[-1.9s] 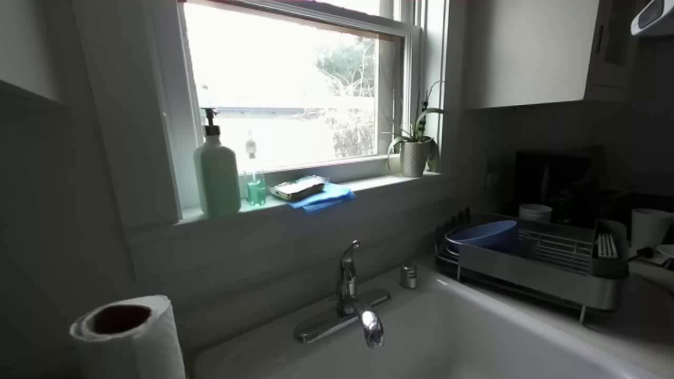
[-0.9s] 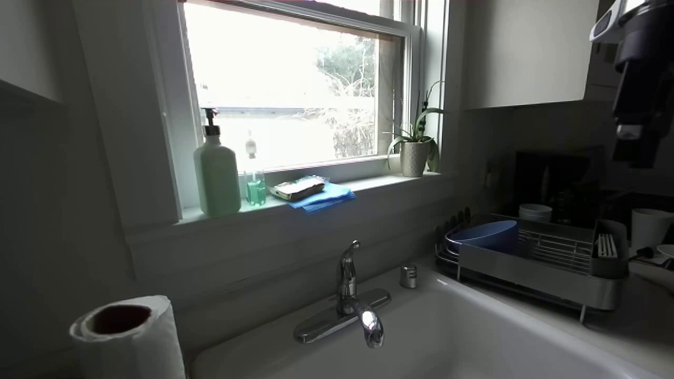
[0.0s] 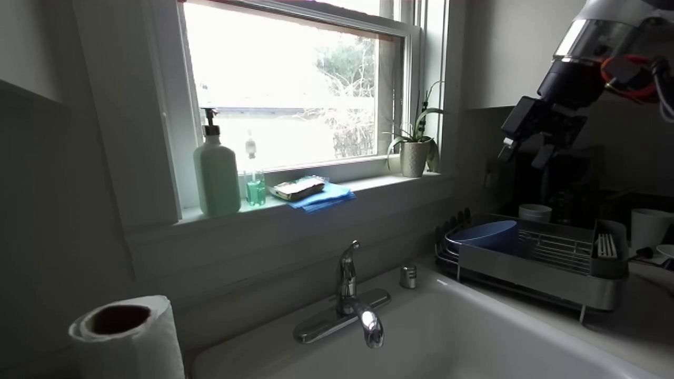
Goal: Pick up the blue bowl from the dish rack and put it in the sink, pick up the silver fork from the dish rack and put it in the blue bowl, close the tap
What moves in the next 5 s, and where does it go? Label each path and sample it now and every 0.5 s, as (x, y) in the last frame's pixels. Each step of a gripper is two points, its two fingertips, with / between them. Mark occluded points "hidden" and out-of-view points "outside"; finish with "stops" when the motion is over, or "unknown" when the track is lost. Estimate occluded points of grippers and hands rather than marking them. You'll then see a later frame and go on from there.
blue bowl: (482, 238) (482, 238) (482, 238) (482, 238) (482, 238) (481, 237) (480, 234) (481, 229) (478, 216) (475, 211) (482, 228)
gripper: (536, 168)/(505, 162) (534, 181)/(497, 178) (521, 213)/(482, 214) (532, 224)/(492, 227) (518, 236)/(481, 236) (516, 238)/(495, 239) (513, 227)/(508, 227) (514, 220)/(511, 220) (515, 201)/(512, 201) (506, 187)/(503, 188) (514, 211)/(512, 212)

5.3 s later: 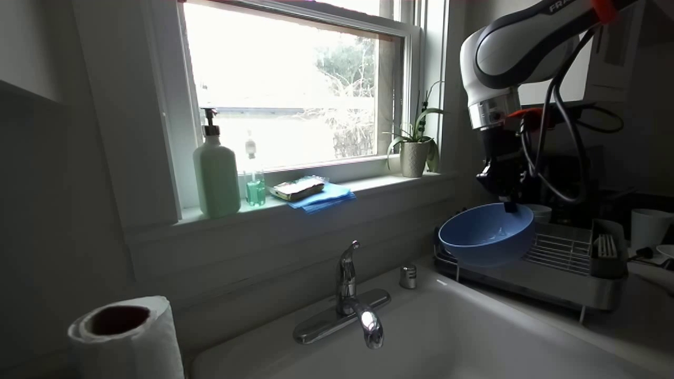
blue bowl: (487, 235) (464, 289) (451, 327) (448, 340) (448, 340) (451, 345) (459, 356) (465, 363) (466, 365) (462, 368) (446, 372)
gripper: (515, 211)/(513, 212) (482, 262)/(481, 263) (462, 309)/(461, 311) (462, 308)/(460, 310) (462, 308)/(460, 310) (464, 313)/(462, 315) (470, 325)/(469, 326) (475, 334)/(474, 336) (474, 334)/(474, 336) (475, 343)/(474, 345) (463, 356)/(462, 358)

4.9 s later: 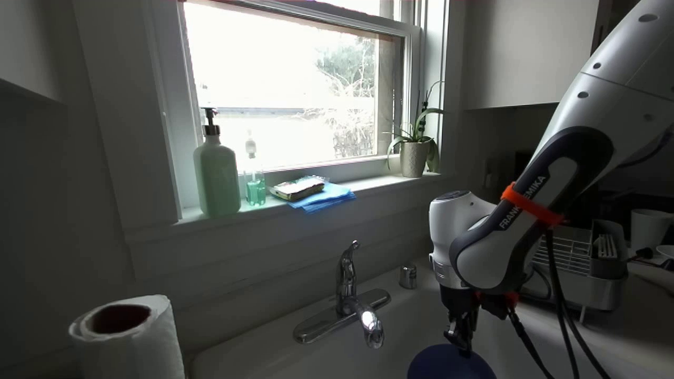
blue bowl: (451, 372) (440, 373) stops
gripper: (466, 353)/(465, 355) (456, 358)/(455, 359) (448, 336)/(436, 347) (453, 303)/(429, 320) (465, 267)/(440, 282) (493, 235)/(470, 252) (506, 229)/(488, 248) (511, 226)/(497, 246) (545, 219)/(540, 237) (579, 224)/(580, 241) (607, 228)/(612, 242)

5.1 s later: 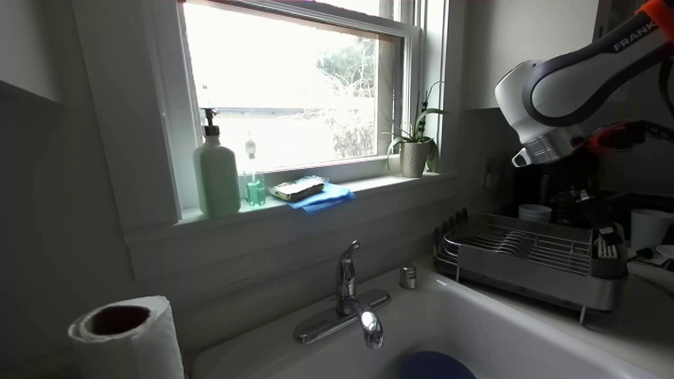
silver fork: (605, 261) (605, 261) (604, 261) (601, 258) (594, 238) (595, 218) (575, 188) (544, 200) (530, 225) (520, 253) (510, 282)
gripper: (610, 229)/(615, 242) (610, 231)/(615, 244) (602, 238)/(603, 240) (598, 237)/(598, 237) (589, 213)/(590, 213) (591, 190)/(591, 191) (575, 164)/(576, 164) (550, 167)/(551, 168) (527, 204)/(527, 204) (525, 209)/(526, 209) (517, 262)/(517, 263)

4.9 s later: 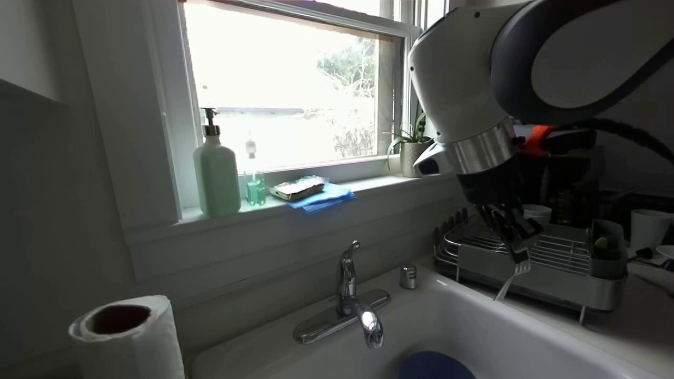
silver fork: (512, 278) (499, 309) (471, 334) (442, 349) (430, 356) (429, 361) hidden hidden hidden hidden hidden
gripper: (517, 255)/(518, 256) (503, 292)/(504, 293) (473, 322)/(474, 322) (440, 337)/(441, 338) (434, 341)/(434, 342) (429, 347)/(430, 348) (421, 337)/(433, 355) (414, 321)/(436, 351) (417, 310)/(437, 337) (430, 270)/(449, 291) (443, 238)/(465, 253)

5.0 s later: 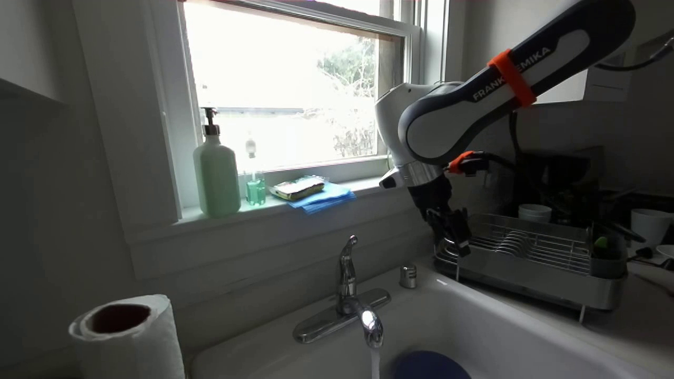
gripper: (443, 238)/(465, 253) (459, 227)/(487, 236) (471, 227)/(500, 233) (462, 226)/(492, 233) (436, 224)/(460, 232) (406, 217)/(412, 227) (382, 220)/(375, 229) (363, 228)/(360, 230) (349, 230)/(349, 230) (350, 244)/(350, 244) (353, 247)/(353, 247)

